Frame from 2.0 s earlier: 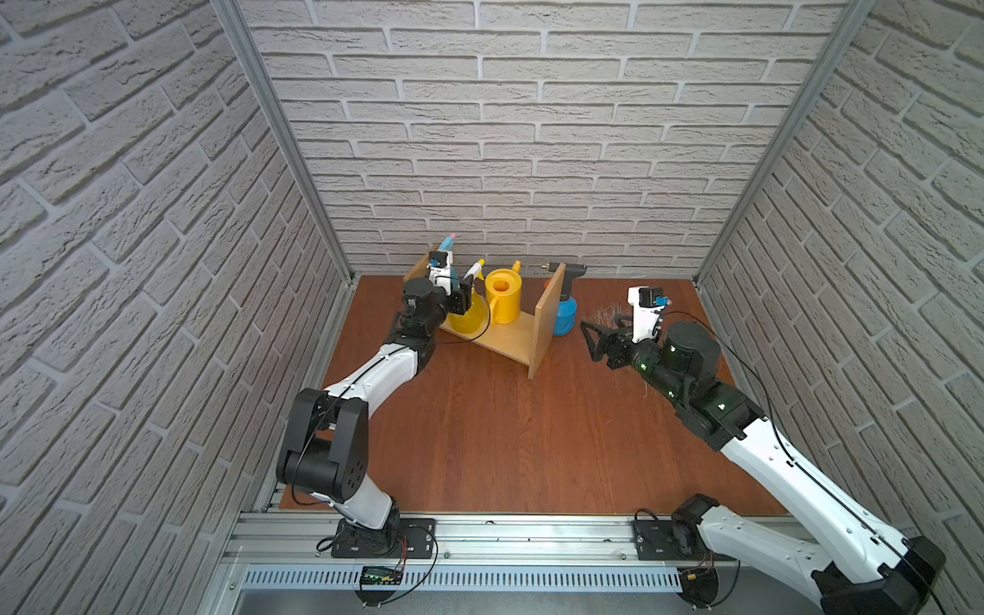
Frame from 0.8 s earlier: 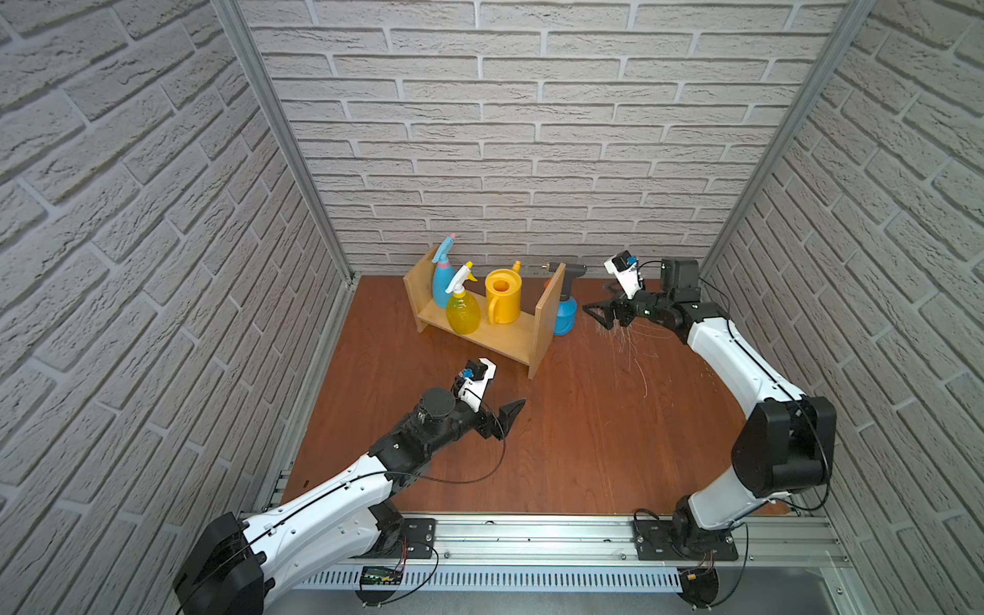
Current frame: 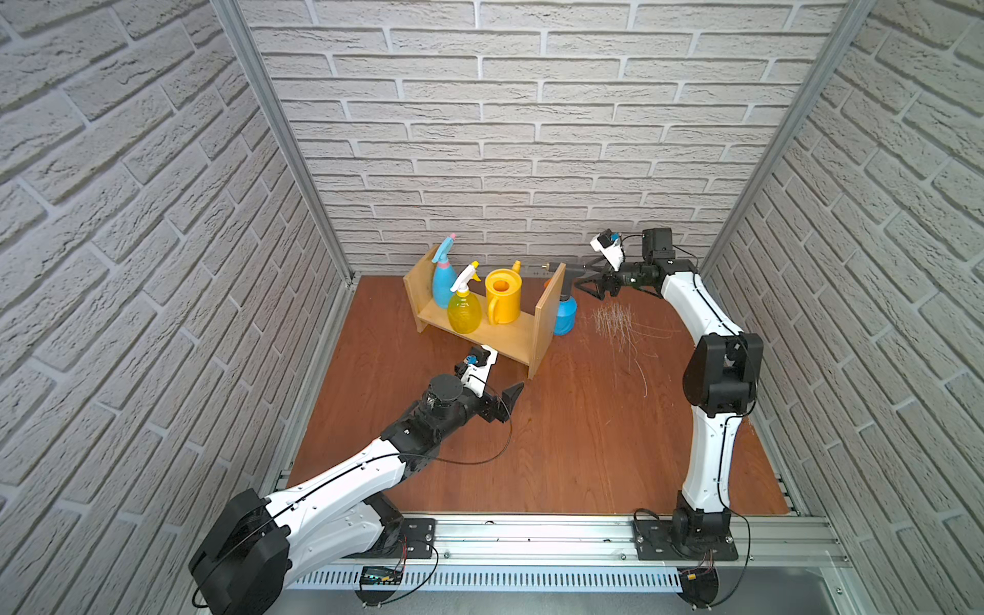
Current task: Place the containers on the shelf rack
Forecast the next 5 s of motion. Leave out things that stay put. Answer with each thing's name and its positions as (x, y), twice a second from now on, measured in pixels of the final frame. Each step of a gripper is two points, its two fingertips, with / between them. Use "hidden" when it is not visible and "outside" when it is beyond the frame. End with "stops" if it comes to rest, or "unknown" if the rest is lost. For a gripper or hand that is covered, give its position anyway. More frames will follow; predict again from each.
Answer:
blue pressure sprayer with black head: (563, 303) (563, 303) (562, 301) (569, 308) (587, 327) (599, 352) (603, 356) (602, 357) (603, 356) (600, 361) (588, 400)
robot's left gripper: (489, 364)/(522, 385) (493, 360)/(524, 380) (495, 358)/(526, 379) (494, 357)/(526, 378) (493, 355)/(525, 376) (500, 356)/(530, 379) stops
robot's right gripper: (576, 284)/(587, 266) (568, 279)/(574, 267) (568, 275)/(571, 269) (572, 279)/(576, 272) (593, 306)/(599, 299) (605, 336)/(614, 329) (610, 353)/(630, 341) (607, 367)/(637, 357) (601, 343)/(620, 335) (600, 336)/(608, 331) (584, 379)/(588, 367)

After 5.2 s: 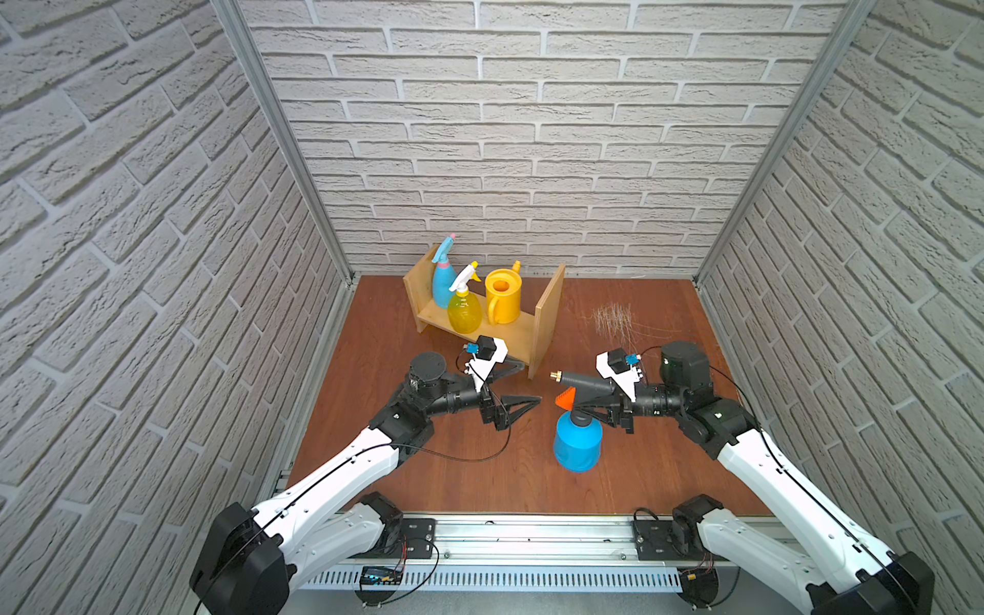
blue pressure sprayer with black head: (580, 429) (560, 429) (556, 427) (554, 428) (533, 422) (504, 383) (495, 336) (514, 316) stops
robot's left gripper: (523, 367)/(539, 402) (545, 367)/(552, 409) (547, 369)/(552, 400) (550, 381)/(552, 395) (534, 384)/(537, 399) (483, 351)/(494, 361) (495, 299)/(507, 306) (514, 280)/(525, 285) (518, 279)/(528, 284) (510, 274)/(535, 284) (477, 267)/(518, 288)
robot's right gripper: (574, 407)/(575, 393) (552, 409)/(551, 393) (549, 409)/(547, 393) (547, 412)/(545, 395) (550, 422)/(551, 373) (578, 376)/(612, 355) (580, 360)/(615, 347) (591, 361)/(628, 350) stops

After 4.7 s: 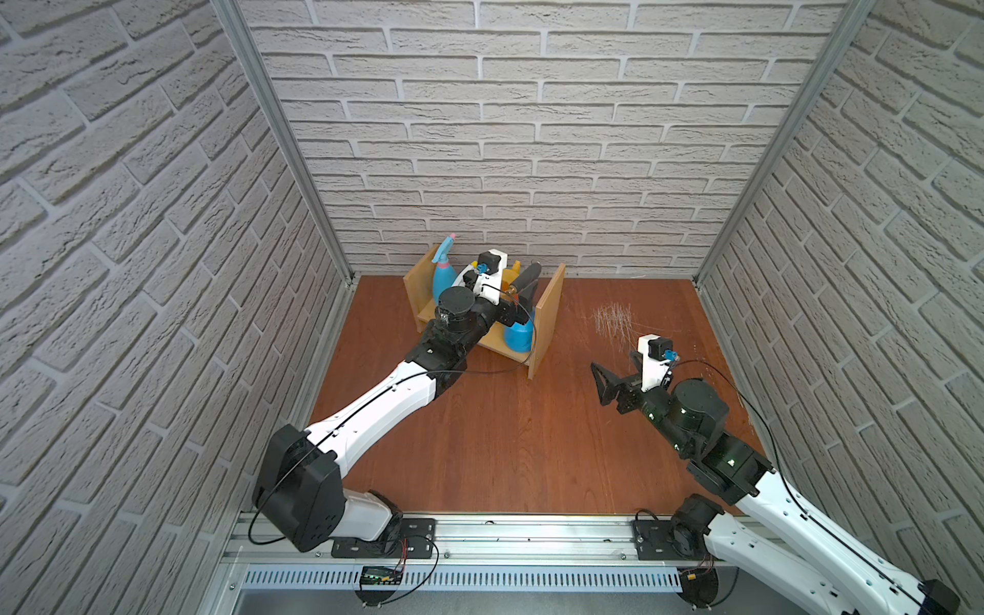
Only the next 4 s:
robot's left gripper: (497, 267)/(536, 283) (459, 294)/(499, 310) (448, 343)/(486, 347) (432, 375)/(471, 378) (411, 368)/(454, 373) (377, 369)/(418, 366) (379, 372)/(415, 368) (386, 366)/(423, 365) (387, 367)/(425, 368)
robot's right gripper: (592, 364)/(629, 353) (588, 359)/(625, 349) (593, 341)/(631, 340) (659, 363)/(698, 377) (634, 370)/(668, 375) (632, 357)/(667, 360) stops

